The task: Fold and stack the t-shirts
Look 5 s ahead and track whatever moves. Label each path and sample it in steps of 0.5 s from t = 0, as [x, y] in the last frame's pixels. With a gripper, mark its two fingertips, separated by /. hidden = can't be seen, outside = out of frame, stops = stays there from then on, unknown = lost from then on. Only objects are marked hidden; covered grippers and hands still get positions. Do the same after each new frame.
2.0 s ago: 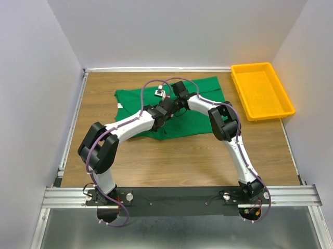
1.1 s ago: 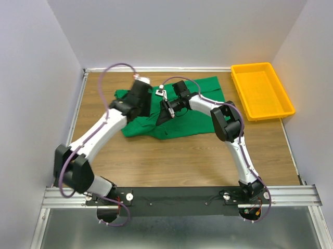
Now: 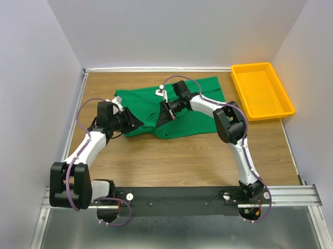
robot's left gripper: [139, 126]/[143, 123] [140, 125]/[145, 123] [142, 127]/[146, 124] [144, 126]/[148, 124] [145, 124]/[145, 124] [144, 123]/[144, 123] [141, 126]/[141, 126] [141, 128]/[141, 128] [142, 128]/[142, 128] [142, 123]/[142, 123] [141, 113]/[141, 113]
robot's right gripper: [156, 127]/[156, 127] [155, 127]/[155, 127] [155, 127]/[155, 127] [155, 127]/[155, 127] [155, 127]/[155, 127] [157, 126]/[156, 123] [208, 129]/[216, 119] [228, 133]/[232, 125] [230, 129]/[230, 129] [229, 118]/[229, 118] [227, 110]/[227, 110]

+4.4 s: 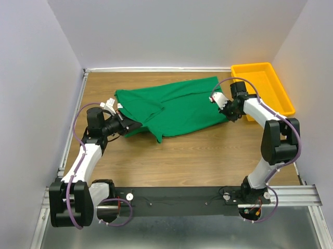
robot's left gripper: [142, 123]/[142, 123] [141, 115]/[141, 115] [139, 102]/[139, 102] [139, 97]/[139, 97] [139, 94]/[139, 94] [139, 92]/[139, 92] [139, 89]/[139, 89] [142, 86]/[142, 86] [149, 84]/[149, 84] stops
robot's right gripper: [229, 119]/[229, 119] [228, 111]/[228, 111] [224, 103]/[224, 103] [223, 101]/[223, 101] [223, 101]/[223, 101] [222, 102]/[222, 102] [222, 102]/[222, 102] [218, 103]/[226, 95] [215, 105]/[226, 96] stops

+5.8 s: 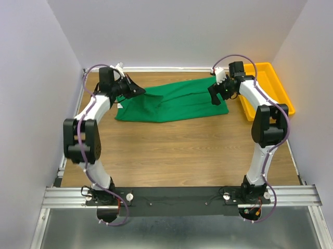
robot's left gripper: [145, 91]/[145, 91] [146, 104]/[146, 104] [149, 110]/[149, 110] [149, 112]/[149, 112] [141, 102]/[141, 102] [142, 96]/[142, 96] [141, 93]/[141, 93] [142, 89]/[142, 89] [141, 91]/[141, 91] [137, 89]/[139, 85] [97, 85]/[106, 78]
robot's right gripper: [213, 103]/[224, 95] [212, 103]/[223, 95] [212, 104]/[222, 96] [211, 106]/[222, 98] [211, 107]/[222, 99] [211, 107]/[222, 99] [211, 107]/[222, 99] [211, 107]/[222, 99] [211, 107]/[222, 99] [205, 109]/[214, 100] [157, 111]/[159, 97]

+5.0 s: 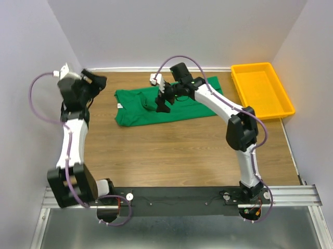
robot's left gripper: [97, 85]/[106, 79] [108, 120]/[115, 114] [110, 126]/[117, 120] [112, 130]/[119, 123] [113, 129]/[119, 123] [126, 95]/[131, 94] [135, 88]/[139, 88] [138, 93]/[142, 94] [137, 92]/[141, 93] [140, 94]/[140, 94] [136, 91]/[136, 91]
robot's right gripper: [157, 111]/[159, 97] [148, 112]/[152, 102] [149, 104]/[149, 104] [156, 95]/[156, 95] [159, 97]/[160, 96] [163, 104]/[172, 96] [173, 115]/[175, 110] [177, 118]/[179, 113] stops

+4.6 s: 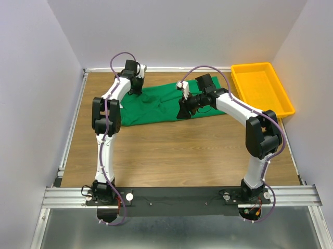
robot's left gripper: [140, 94]/[140, 94] [135, 90]/[135, 90] [133, 89]/[133, 89] [105, 92]/[111, 89] [120, 124]/[124, 122] [122, 118]/[124, 117] [124, 120]/[124, 120] [124, 120]/[124, 120] [124, 120]/[124, 120] [119, 125]/[119, 125] [118, 126]/[118, 126]
robot's right gripper: [177, 118]/[179, 113] [177, 118]/[179, 113] [177, 118]/[179, 113] [180, 118]/[184, 112] [190, 116]/[195, 111] [191, 116]/[196, 111] [224, 106]/[228, 106] [226, 108]/[230, 109] [226, 109]/[226, 109] [230, 111]/[230, 111] [229, 113]/[229, 113]

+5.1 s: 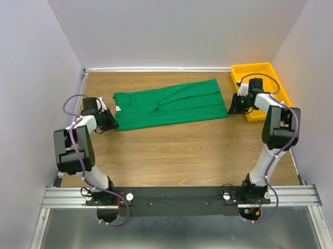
green t-shirt: [170, 105] [170, 105] [170, 105] [170, 105] [158, 105] [158, 105] [158, 105] [158, 105] [158, 105] [161, 111] [167, 119]
robot's left gripper: [116, 126]/[118, 125] [108, 123]/[115, 118] [117, 135]/[121, 128] [116, 125]/[116, 125] [93, 115]/[99, 108] [87, 116]/[97, 107] [94, 122]/[102, 113] [97, 124]/[106, 116] [100, 129]/[108, 121] [100, 129]/[108, 120] [103, 131]/[111, 123]
robot's right gripper: [228, 113]/[231, 113] [219, 113]/[228, 110] [203, 120]/[209, 115] [203, 120]/[209, 115] [200, 125]/[203, 114] [202, 129]/[203, 123] [202, 140]/[202, 140] [186, 142]/[187, 129] [205, 130]/[207, 119] [207, 125]/[207, 125] [204, 162]/[202, 150]

